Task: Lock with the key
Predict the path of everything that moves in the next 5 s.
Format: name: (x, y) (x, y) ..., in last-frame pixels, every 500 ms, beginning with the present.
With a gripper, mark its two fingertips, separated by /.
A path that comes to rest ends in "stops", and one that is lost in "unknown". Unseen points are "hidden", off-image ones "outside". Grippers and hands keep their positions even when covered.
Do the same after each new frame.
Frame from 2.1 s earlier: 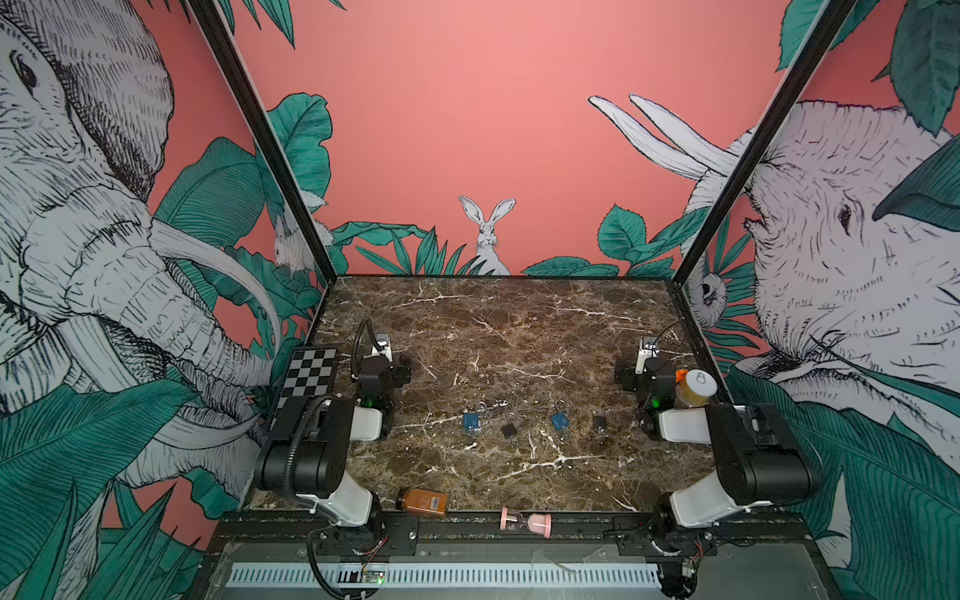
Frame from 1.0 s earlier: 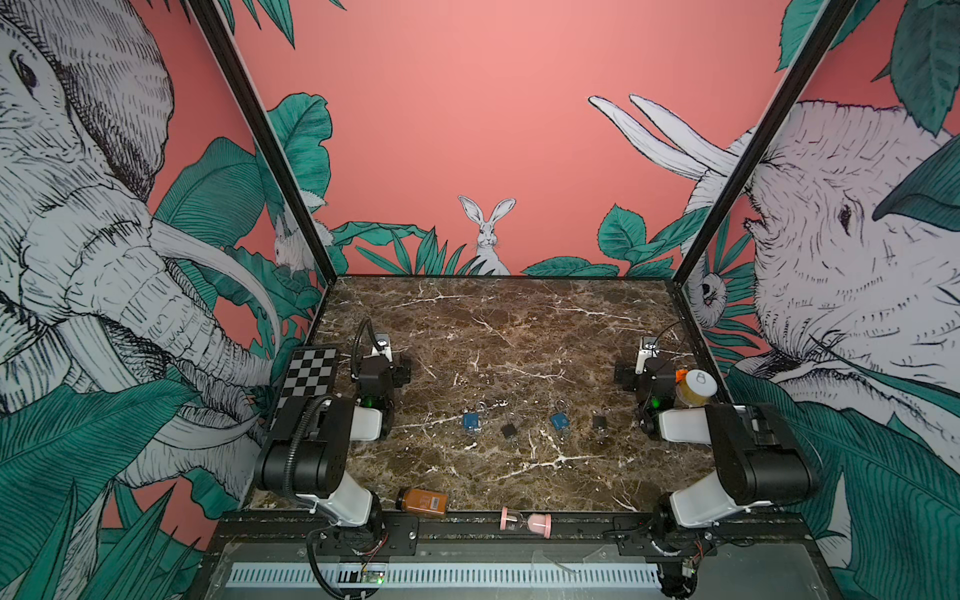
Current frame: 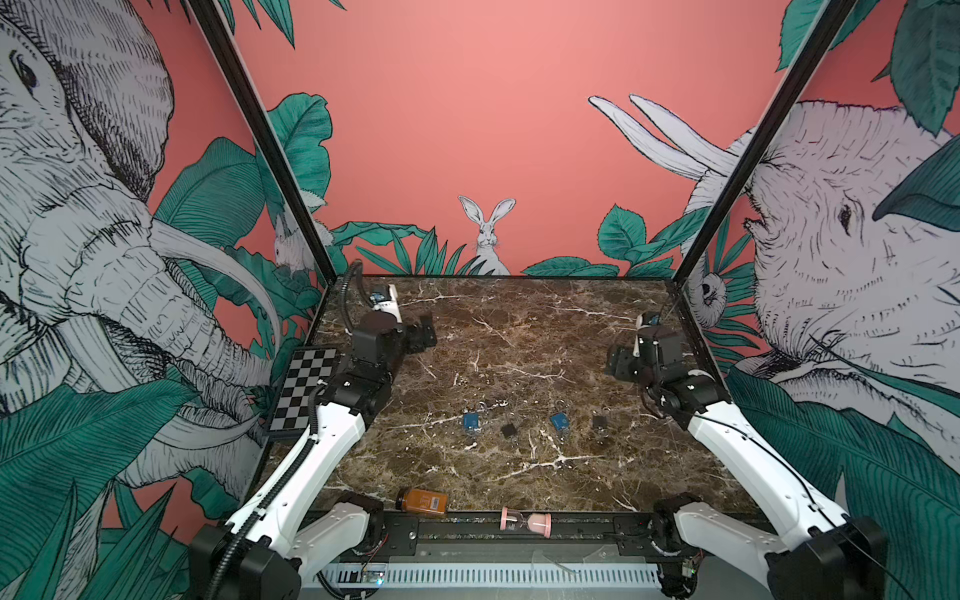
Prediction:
robot's left gripper: (392, 320)/(430, 314) (459, 383)/(493, 388) (472, 392)/(502, 397) (474, 393)/(504, 398) (474, 393)/(504, 398) (475, 389)/(499, 393) (499, 379)/(520, 385) (516, 377)/(535, 380) (520, 381)/(536, 382) (527, 379)/(535, 379) (529, 379)/(532, 379)
robot's right gripper: (610, 349)/(642, 357) (602, 420)/(622, 424) (596, 421)/(612, 424) (594, 418)/(609, 421) (593, 420)/(605, 422) (590, 420)/(600, 421) (553, 388)/(561, 384) (532, 399)/(539, 393) (524, 397)/(531, 390) stops

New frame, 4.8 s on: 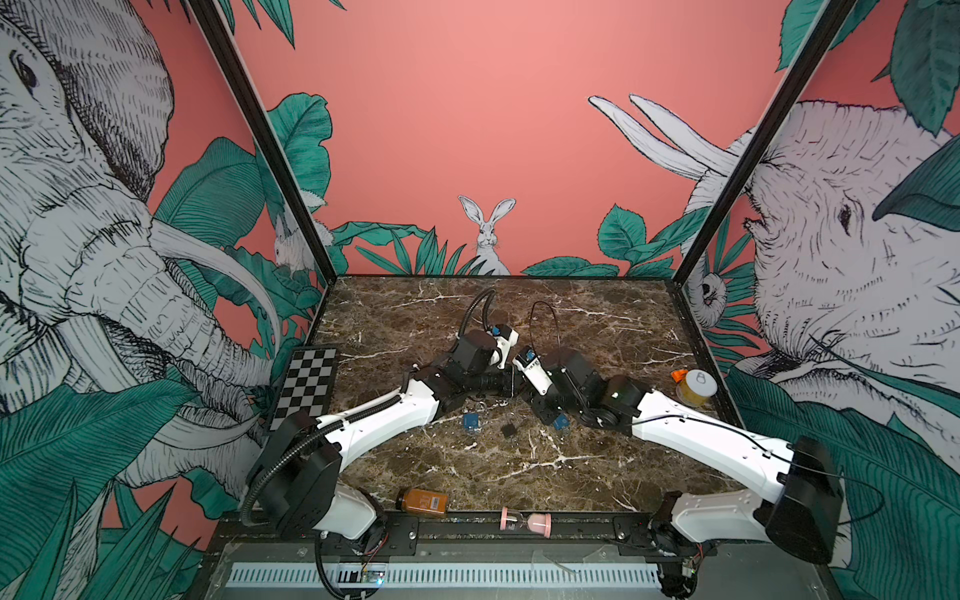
black padlock: hidden hidden hidden (497, 346) (512, 349) (514, 347) (514, 346) (549, 334) (543, 340) (533, 346) (530, 343)
robot's left gripper: (529, 380)/(533, 380) (530, 376)/(532, 376) (504, 355)/(505, 355) (497, 345)/(497, 344) (508, 339)/(508, 338) (509, 337)/(509, 336) (508, 338)/(508, 332) (464, 325)/(488, 323) (500, 326)/(513, 337) (513, 329)/(519, 338) (519, 334)/(523, 340)
robot's right gripper: (522, 397)/(529, 390) (521, 393)/(528, 386) (550, 349)/(574, 342) (529, 355)/(547, 339) (513, 349)/(525, 336) (511, 348)/(518, 341) (513, 345)/(515, 344) (546, 332)/(547, 332) (544, 340)/(544, 342) (532, 347)/(532, 348) (530, 340)/(530, 341)

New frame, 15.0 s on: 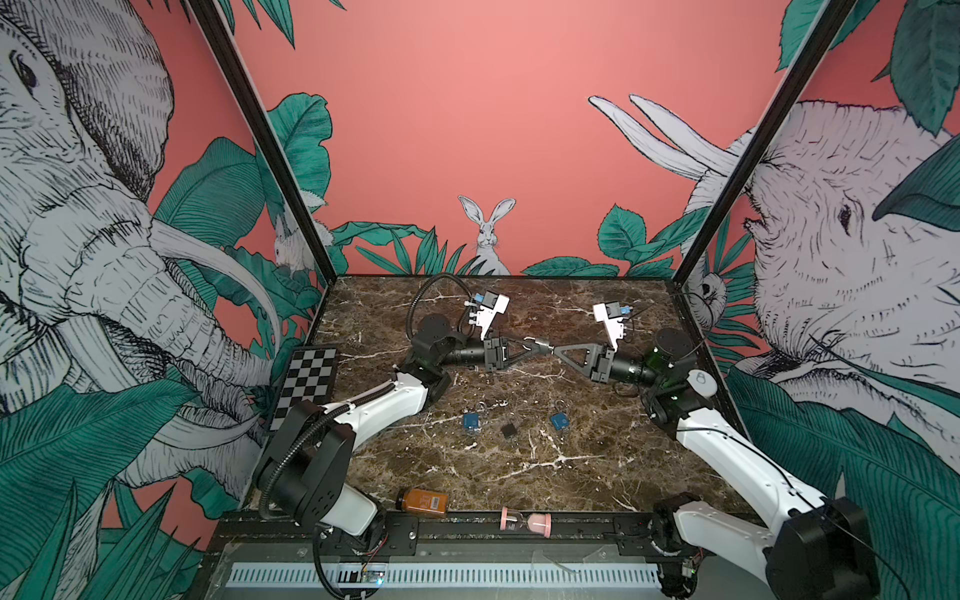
black padlock: (538, 346) (550, 342) (574, 402) (584, 417) (590, 422) stops
robot's left gripper: (536, 345)/(536, 346) (552, 344)/(553, 345) (578, 408)/(580, 410) (590, 417)/(592, 419) (593, 427)/(595, 428) (593, 420)/(600, 425) (572, 360)/(591, 374) (506, 303)/(539, 323) (468, 370)/(501, 380) (476, 372)/(507, 378) (487, 376)/(516, 382)
robot's right gripper: (555, 352)/(555, 352) (579, 351)/(579, 351) (605, 404)/(605, 404) (607, 413)/(607, 413) (608, 418)/(608, 419) (606, 414)/(613, 421) (619, 383)/(627, 389) (584, 367)/(594, 370) (551, 406)/(566, 405) (550, 418)/(569, 415) (549, 422)/(566, 418)

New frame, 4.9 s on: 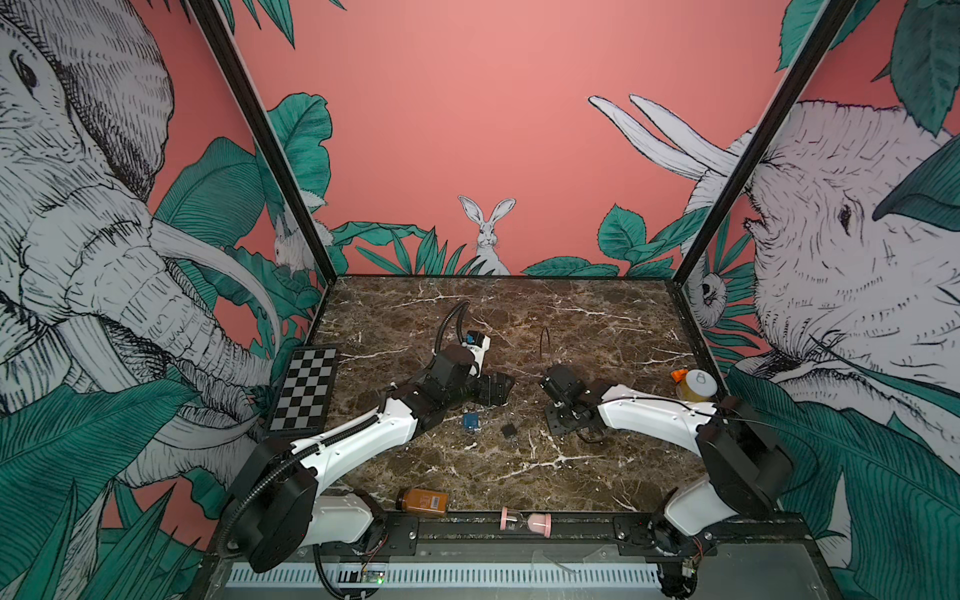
blue padlock: hidden hidden hidden hidden hidden (543, 402) (541, 401) (538, 400) (538, 400) (538, 369) (537, 347)
robot's left gripper: (485, 375)/(514, 381) (490, 378)/(519, 384) (492, 379)/(520, 384) (491, 379)/(518, 385) (511, 377)/(534, 380) (527, 383)/(542, 382) (536, 384)/(545, 383) (541, 384)/(544, 384) (543, 382)/(544, 382) (536, 346)/(536, 346) (528, 325)/(528, 324)
robot's right gripper: (549, 421)/(567, 418) (549, 423)/(564, 419) (549, 422)/(561, 420) (546, 420)/(557, 416) (535, 404)/(544, 397) (536, 407)/(545, 400) (531, 408)/(540, 400) (530, 409)/(539, 401) (531, 407)/(539, 399) (540, 368)/(559, 354) (563, 348)/(579, 332)

